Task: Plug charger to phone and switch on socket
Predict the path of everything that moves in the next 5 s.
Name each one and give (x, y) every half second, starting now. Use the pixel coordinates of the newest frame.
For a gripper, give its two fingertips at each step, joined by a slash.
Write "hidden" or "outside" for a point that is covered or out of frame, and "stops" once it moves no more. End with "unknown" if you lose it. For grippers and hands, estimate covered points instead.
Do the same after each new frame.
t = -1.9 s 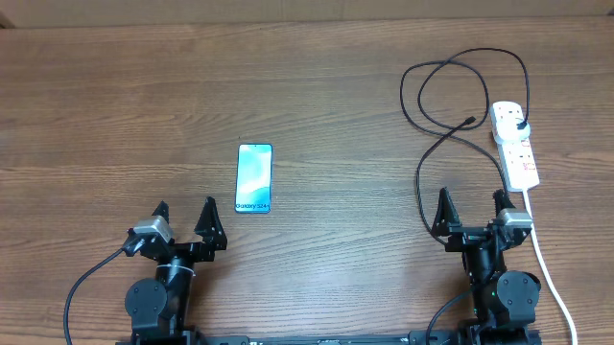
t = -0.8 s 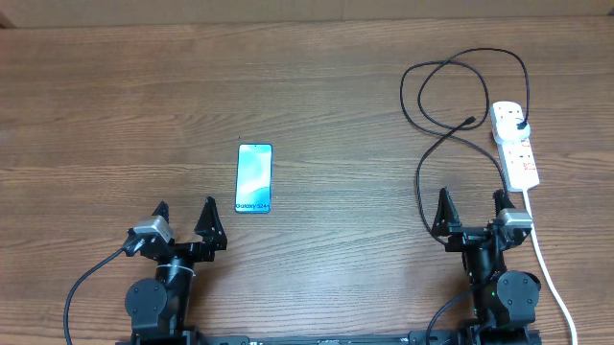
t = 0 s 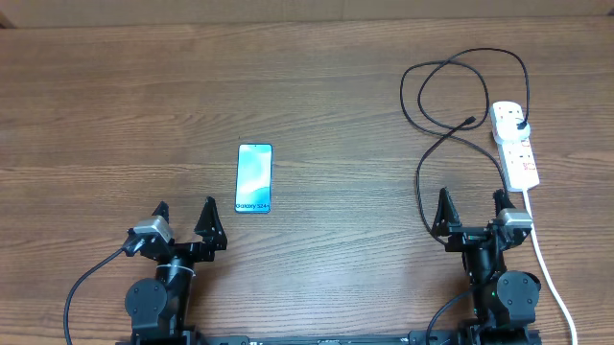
robot's left gripper: (166, 205)/(210, 199) (166, 205)/(210, 199) (166, 205)/(210, 199) (166, 205)/(210, 199) (166, 205)/(210, 199) (172, 204)/(216, 201) (164, 202)/(211, 197) (161, 195)/(209, 183) (177, 169)/(225, 162) (213, 175)/(259, 175) (229, 177)/(276, 180)

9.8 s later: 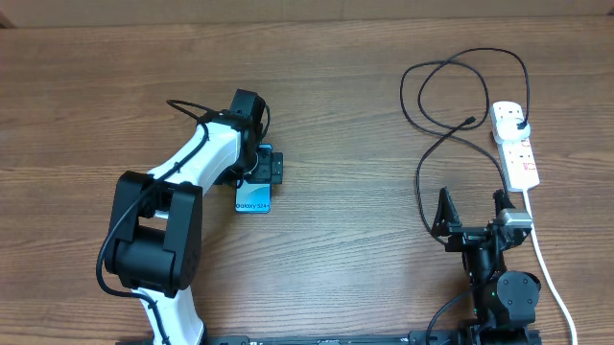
blue-screen smartphone: (253, 178) (253, 178) (253, 178) (253, 178) (251, 178) (251, 178) (251, 178) (251, 179) (250, 185) (274, 185) (289, 191)
robot's left gripper: (233, 180)/(274, 179) (231, 184)/(273, 181) (229, 187)/(271, 183) (229, 189)/(271, 185) (234, 188)/(267, 185) (234, 188)/(266, 185) (234, 187)/(266, 185) (236, 188)/(268, 185) (234, 194)/(267, 191) (260, 194)/(291, 190) (277, 202)/(305, 196)

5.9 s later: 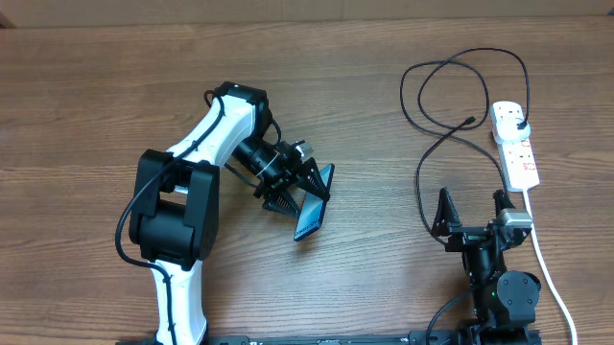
blue-screen smartphone: (315, 202) (320, 199) (322, 197) (326, 195) (319, 189) (310, 183) (307, 180) (308, 179) (309, 177) (309, 175) (310, 171)
robot's left gripper: (304, 215)/(328, 199) (311, 212)/(332, 194) (313, 211)/(334, 191) (318, 208)/(337, 186) (314, 204)/(332, 182) (301, 195)/(317, 171) (301, 195)/(317, 171) (301, 194)/(317, 170) (302, 192)/(318, 168) (303, 191)/(318, 167) (304, 186)/(319, 163)
robot's right gripper: (444, 191)/(494, 191) (444, 191)/(494, 191) (444, 191)/(494, 191) (444, 191)/(494, 191) (444, 191)/(494, 191) (444, 191)/(494, 191) (444, 191)/(494, 191) (408, 209)/(448, 189) (387, 239)/(405, 213) (392, 230)/(406, 221) (394, 224)/(414, 236)

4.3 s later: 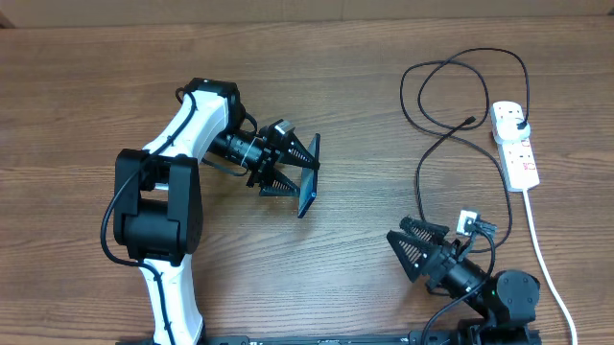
blue-screen smartphone: (309, 175) (310, 174) (311, 166) stops
robot's left gripper: (303, 191)/(318, 167) (303, 189)/(318, 166) (305, 180)/(320, 157) stops
robot's right gripper: (388, 234)/(401, 221) (393, 225)/(411, 227) (393, 222)/(409, 241) (407, 204)/(428, 224) (364, 215)/(395, 222) (312, 197)/(356, 199) (296, 181)/(339, 185) (292, 178)/(329, 180) (291, 175)/(321, 176) stops

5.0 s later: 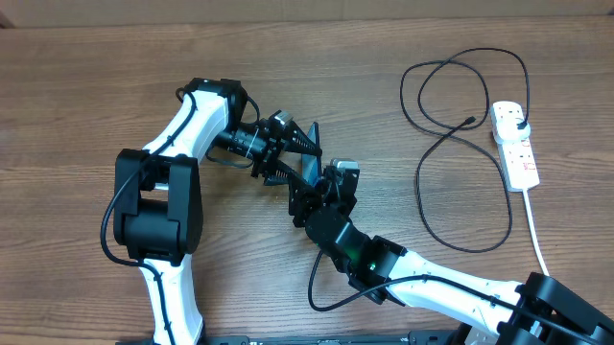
blue-screen smartphone: (312, 163) (312, 163) (312, 163) (312, 162) (311, 161) (305, 164) (332, 165) (325, 177) (318, 189) (313, 194) (307, 198)
robot's left gripper: (305, 178)/(320, 154) (305, 178)/(320, 154) (305, 178)/(320, 154) (305, 178)/(320, 154) (304, 177)/(319, 153) (300, 178)/(319, 145) (262, 161)/(277, 129) (195, 154)/(226, 154) (215, 196)/(244, 204) (256, 222)/(251, 198) (257, 218)/(248, 191)
robot's right gripper: (295, 175)/(318, 176) (298, 177)/(318, 177) (303, 177)/(314, 177) (309, 177)/(314, 177) (312, 177)/(314, 177) (309, 177)/(309, 177) (337, 180)/(337, 180) (324, 190)/(324, 190) (317, 199)/(318, 199) (316, 201)/(316, 201) (313, 203)/(313, 203)

